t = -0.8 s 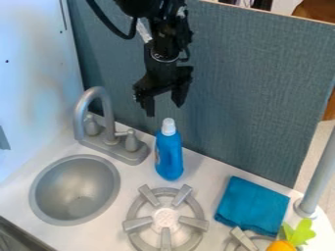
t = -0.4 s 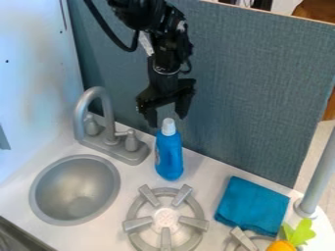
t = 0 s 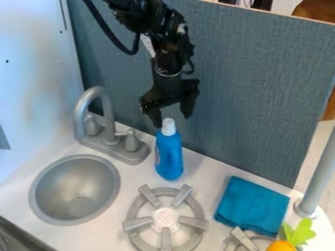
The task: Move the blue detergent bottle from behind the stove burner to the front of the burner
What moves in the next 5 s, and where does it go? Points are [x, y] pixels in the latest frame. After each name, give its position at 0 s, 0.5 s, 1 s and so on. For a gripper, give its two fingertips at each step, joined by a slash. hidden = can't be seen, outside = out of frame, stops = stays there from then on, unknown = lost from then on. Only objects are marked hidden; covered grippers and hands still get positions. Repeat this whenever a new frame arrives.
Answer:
blue detergent bottle: [169, 152] [169, 154] [169, 156] [170, 165] [171, 179] [179, 198] [206, 227] [217, 236] [207, 244] [196, 249] [190, 249]
black robot gripper: [158, 127]/[187, 118] [159, 132]/[183, 125] [160, 137]/[180, 132] [160, 146]/[180, 143] [160, 156]/[182, 157] [168, 173]/[192, 178] [199, 202]/[223, 212] [214, 212]/[237, 223] [200, 223]/[223, 235] [187, 234]/[211, 247] [176, 234]/[198, 245]

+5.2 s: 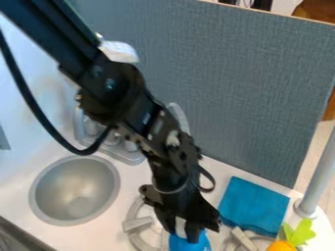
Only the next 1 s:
blue detergent bottle: [189, 248] [196, 249] [198, 249]
black robot gripper: [172, 233]/[193, 243] [170, 225]/[204, 237] [174, 222]/[212, 235]

